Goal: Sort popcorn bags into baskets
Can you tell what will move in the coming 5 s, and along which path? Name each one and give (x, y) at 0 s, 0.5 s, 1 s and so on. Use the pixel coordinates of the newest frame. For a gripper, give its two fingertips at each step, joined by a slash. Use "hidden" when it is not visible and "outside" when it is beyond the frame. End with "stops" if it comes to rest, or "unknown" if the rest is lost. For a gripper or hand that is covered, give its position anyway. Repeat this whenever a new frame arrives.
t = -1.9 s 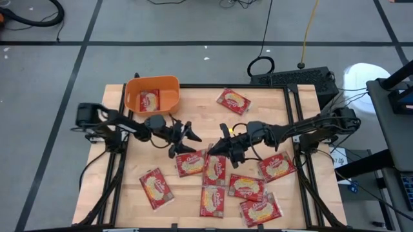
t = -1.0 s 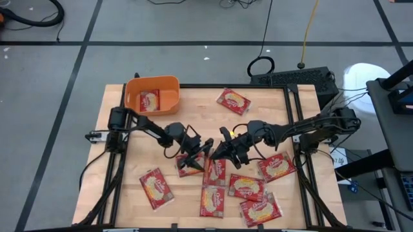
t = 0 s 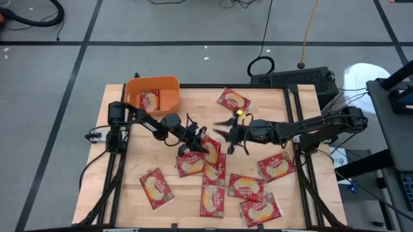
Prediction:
red popcorn bag: (210, 151) (209, 138) (204, 126) (195, 114) (181, 101) (168, 87) (161, 81) (163, 89) (164, 93) stops
robot's left gripper: (209, 152)/(208, 153) (208, 139)/(207, 140) (203, 128)/(202, 129) (193, 116)/(192, 116) (180, 100)/(180, 101) (165, 88)/(166, 88) (160, 84)/(161, 84) (163, 92)/(164, 92) (164, 94)/(166, 95) (162, 95)/(165, 96) (157, 96)/(161, 97)
robot's right gripper: (213, 127)/(214, 122) (224, 132)/(227, 124) (216, 146)/(217, 140) (213, 142)/(215, 136) (211, 141)/(213, 135) (212, 151)/(214, 144) stops

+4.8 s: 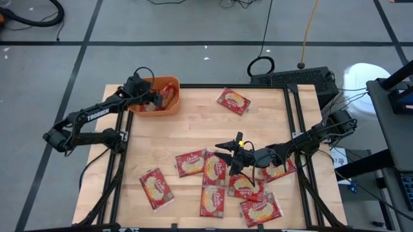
red popcorn bag: (166, 95) (165, 95) (167, 94) (169, 92) (171, 90) (172, 90) (172, 90) (172, 91) (172, 93) (173, 94) (175, 95)
orange basket: (152, 95) (153, 95) (154, 95) (157, 95) (160, 95) (160, 95) (160, 95) (160, 95) (160, 95) (162, 95) (164, 95)
red popcorn bag: (150, 101) (150, 101) (151, 101) (153, 101) (155, 101) (156, 101) (156, 101) (156, 101) (156, 101) (157, 101) (159, 101)
robot's left gripper: (158, 95)/(161, 96) (156, 98)/(158, 99) (161, 96)/(161, 96) (162, 94)/(163, 94) (164, 92)/(164, 91) (164, 94)/(165, 94) (165, 94)/(166, 93) (168, 95)/(171, 94) (162, 97)/(168, 97) (154, 95)/(155, 95) (157, 98)/(157, 98)
robot's right gripper: (214, 151)/(215, 144) (214, 151)/(215, 144) (214, 151)/(215, 144) (214, 146)/(216, 139) (198, 107)/(198, 106) (190, 96)/(190, 95) (186, 100)/(186, 100) (185, 103)/(185, 103) (186, 106)/(186, 105) (187, 108)/(187, 108) (191, 104)/(191, 104)

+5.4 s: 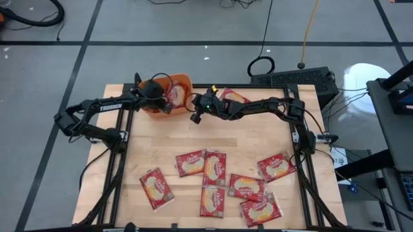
orange basket: (166, 95) (166, 95) (166, 95) (166, 95) (165, 95) (161, 95) (158, 95) stops
robot's left gripper: (167, 102)/(167, 102) (173, 96)/(173, 96) (170, 101)/(170, 101) (151, 103)/(151, 103) (139, 97)/(139, 97) (150, 90)/(150, 90) (156, 93)/(157, 93) (177, 106)/(177, 106) (190, 113)/(191, 113) (187, 111)/(187, 111) (181, 115)/(181, 115)
robot's right gripper: (192, 102)/(192, 102) (192, 103)/(192, 103) (193, 108)/(193, 108) (195, 100)/(195, 100) (193, 98)/(195, 97) (188, 101)/(188, 100) (185, 100)/(185, 100) (193, 112)/(193, 112) (223, 127)/(223, 127) (229, 127)/(229, 127) (231, 121)/(231, 121)

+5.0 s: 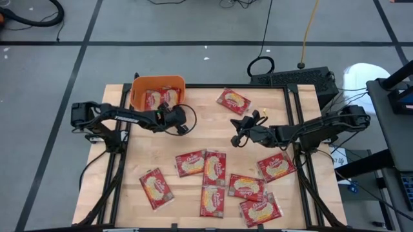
robot's left gripper: (181, 115)/(181, 115) (188, 117)/(188, 118) (197, 120)/(198, 120) (199, 120)/(199, 121) (188, 100)/(188, 101) (185, 93)/(185, 93) (184, 97)/(185, 97) (170, 97)/(170, 97) (159, 87)/(159, 87) (160, 88)/(160, 88) (160, 91)/(160, 91)
robot's right gripper: (231, 121)/(231, 121) (225, 120)/(225, 120) (235, 107)/(235, 107) (249, 109)/(249, 109) (250, 109)/(250, 109) (250, 111)/(250, 111) (244, 106)/(244, 106) (241, 93)/(243, 93) (244, 97)/(250, 97) (244, 100)/(251, 100) (245, 102)/(251, 100)

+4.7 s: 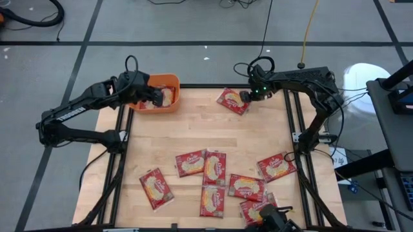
red popcorn bag: (234, 101) (234, 101) (234, 101) (232, 101) (230, 101) (229, 101) (228, 102) (229, 103) (230, 104) (228, 103) (219, 106)
robot's right gripper: (244, 101)/(250, 100) (246, 103)/(251, 99) (249, 110)/(253, 106) (247, 107)/(251, 102) (242, 105)/(246, 100) (240, 104)/(244, 98) (237, 114)/(242, 111) (238, 110)/(245, 110) (237, 115)/(243, 115) (237, 115)/(237, 115) (224, 115)/(224, 115)

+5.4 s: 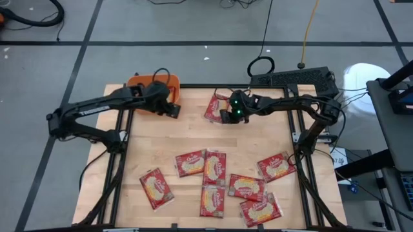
red popcorn bag: (217, 108) (217, 108) (217, 108) (216, 109) (212, 112) (207, 115) (202, 119) (202, 122) (201, 125) (201, 127) (202, 129)
robot's left gripper: (175, 110)/(178, 111) (181, 108)/(184, 109) (181, 109)/(184, 110) (180, 105)/(182, 106) (180, 105)/(182, 106) (182, 102)/(184, 104) (186, 103)/(190, 110) (191, 109)/(192, 117) (198, 110)/(197, 119) (203, 120)/(200, 126) (201, 125)/(200, 126)
robot's right gripper: (222, 122)/(222, 122) (227, 87)/(229, 88) (226, 99)/(233, 100) (225, 100)/(228, 101) (221, 103)/(221, 103) (214, 102)/(214, 102) (209, 113)/(209, 113) (207, 120)/(207, 120) stops

